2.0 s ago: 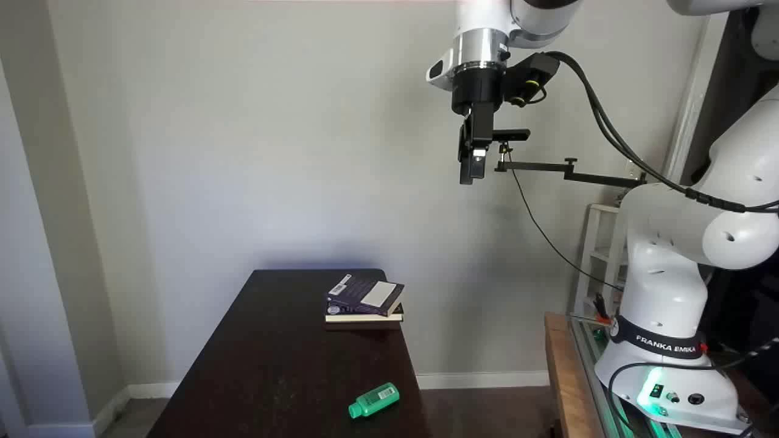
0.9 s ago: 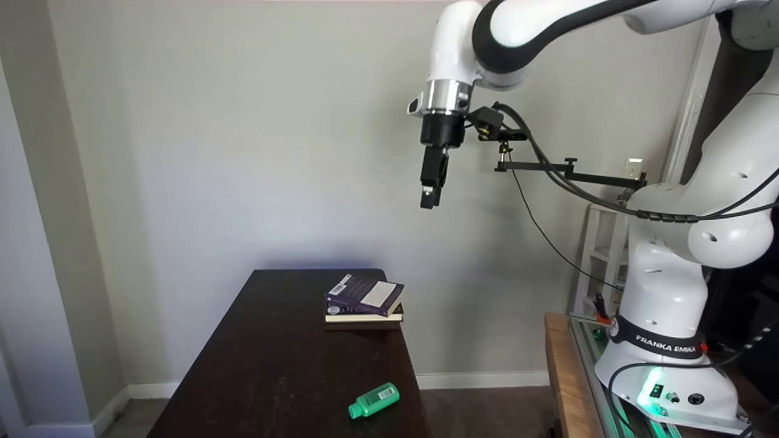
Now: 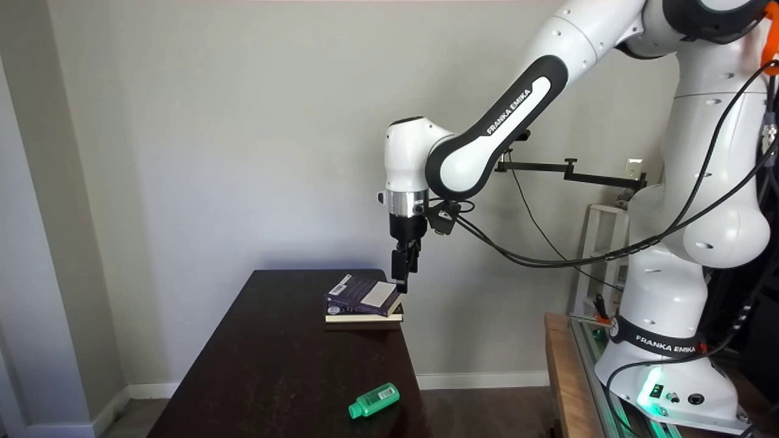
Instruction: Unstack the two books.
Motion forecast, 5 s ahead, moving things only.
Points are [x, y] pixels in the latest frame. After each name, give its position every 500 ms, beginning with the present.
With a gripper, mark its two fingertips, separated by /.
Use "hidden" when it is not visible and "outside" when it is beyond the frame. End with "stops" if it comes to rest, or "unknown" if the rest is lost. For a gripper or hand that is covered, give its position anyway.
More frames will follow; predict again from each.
gripper: [411, 272]/[401, 291] [413, 277]/[404, 297] [410, 288]/[394, 306] [404, 296]/[390, 318] [392, 299]/[379, 323] [386, 300]/[376, 322] [382, 308]/[377, 318] [369, 313]/[369, 314] [372, 298]/[366, 308] [382, 290]/[374, 316] [385, 290]/[380, 317]

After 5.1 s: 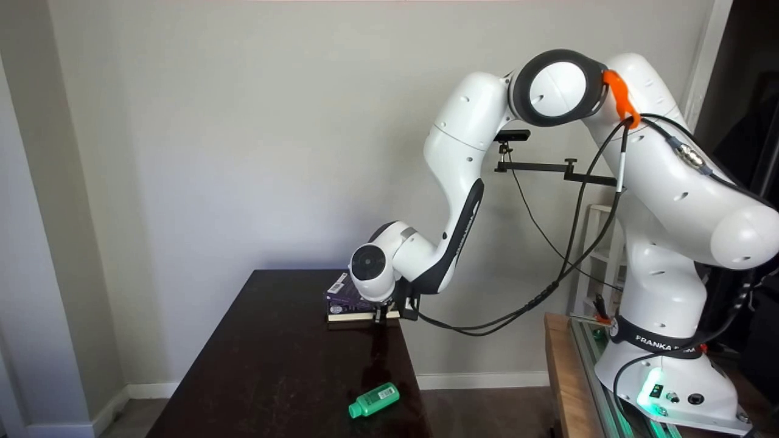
purple paperback book: [364, 292] [365, 289] [360, 286] [353, 285] [349, 289] [331, 294] [310, 314] [307, 365] [303, 415] stops
black book with colorful cover: [365, 307] [366, 303] [361, 302] [351, 306] [346, 310] stops
small green bottle: [375, 400] [375, 400] [375, 400] [375, 400] [375, 400] [375, 400] [385, 401] [410, 404] [435, 406] hidden hidden
gripper: [385, 294]/[381, 317] [387, 295]/[384, 309] [382, 293]/[379, 306] [367, 282]/[360, 292] [356, 289]/[348, 296] [343, 292]/[335, 297] [310, 282]/[301, 284] [308, 304]/[299, 303] [362, 317]/[353, 317] [367, 295]/[348, 296] [375, 279]/[353, 283]

